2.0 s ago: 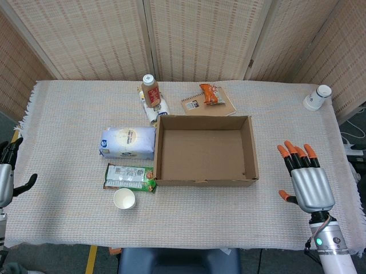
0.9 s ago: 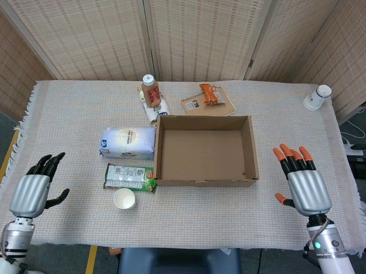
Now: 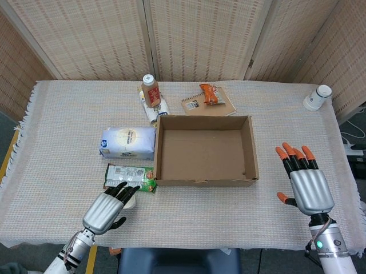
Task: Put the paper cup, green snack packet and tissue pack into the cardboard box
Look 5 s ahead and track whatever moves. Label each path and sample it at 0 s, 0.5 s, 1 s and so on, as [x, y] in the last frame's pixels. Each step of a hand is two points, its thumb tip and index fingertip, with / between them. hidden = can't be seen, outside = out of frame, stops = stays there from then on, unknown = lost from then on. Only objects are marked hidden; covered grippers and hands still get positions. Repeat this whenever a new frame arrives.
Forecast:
white paper cup: [125, 199] [125, 199] [125, 199] [125, 199] [124, 202] [118, 194] [130, 175] [169, 165] [186, 159] [202, 164] [208, 164]
left robot hand: [125, 219]/[139, 187] [121, 212]/[134, 181] [121, 211]/[133, 180] [121, 211]/[131, 188] [122, 212]/[129, 193] [115, 205]/[123, 185] [125, 186]/[135, 165] [164, 176]/[175, 155] [181, 171]/[195, 143] [165, 166]/[179, 131] [119, 172]/[128, 136]
right robot hand: [278, 194]/[277, 148] [278, 194]/[277, 148] [279, 193]/[278, 147] [279, 193]/[278, 147] [280, 193]/[279, 147] [281, 192]/[280, 146] [282, 190]/[284, 144] [287, 187]/[291, 140] [289, 186]/[294, 138] [288, 186]/[292, 139] [285, 187]/[289, 140]

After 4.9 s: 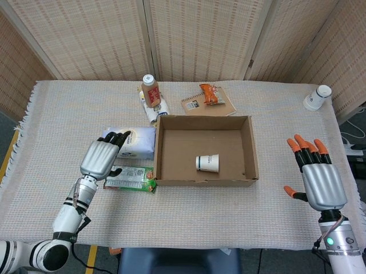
white paper cup: [208, 163] [208, 169] [207, 171] [207, 167] [208, 165] [207, 169] stops
green snack packet: [130, 178] [130, 178] [130, 178] [130, 178] [130, 178] [131, 178] [128, 176] [117, 167] [148, 149] [185, 143] [198, 155]
left robot hand: [121, 170]/[130, 132] [107, 191]/[116, 160] [112, 195]/[120, 165] [116, 193]/[125, 164] [118, 192]/[127, 163] [119, 190]/[125, 169] [117, 188]/[121, 170] [103, 182]/[108, 162] [131, 165]/[137, 143] [167, 158]/[174, 137] [182, 160]/[191, 131]

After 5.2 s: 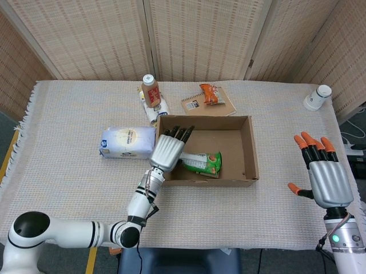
white paper cup: [208, 168] [211, 164] [211, 164] [211, 164] [211, 164] [211, 164] [211, 164] [211, 164] [211, 164] [215, 169] [218, 174]
green snack packet: [197, 163] [190, 156] [190, 156] [190, 156] [190, 156] [190, 156] [190, 156] [190, 156] [190, 156] [190, 159] [190, 160]
pale blue tissue pack: [128, 143] [128, 143] [128, 143] [128, 143] [128, 143] [123, 141] [123, 127] [157, 126] [193, 139] [197, 138] [200, 135]
left robot hand: [181, 161]/[193, 127] [155, 148]/[167, 114] [130, 154]/[143, 122] [124, 155]/[135, 124] [125, 156]/[134, 126] [120, 151]/[127, 126] [118, 139]/[126, 111] [148, 140]/[159, 111] [183, 153]/[196, 125] [172, 149]/[187, 114] [134, 145]/[147, 105]

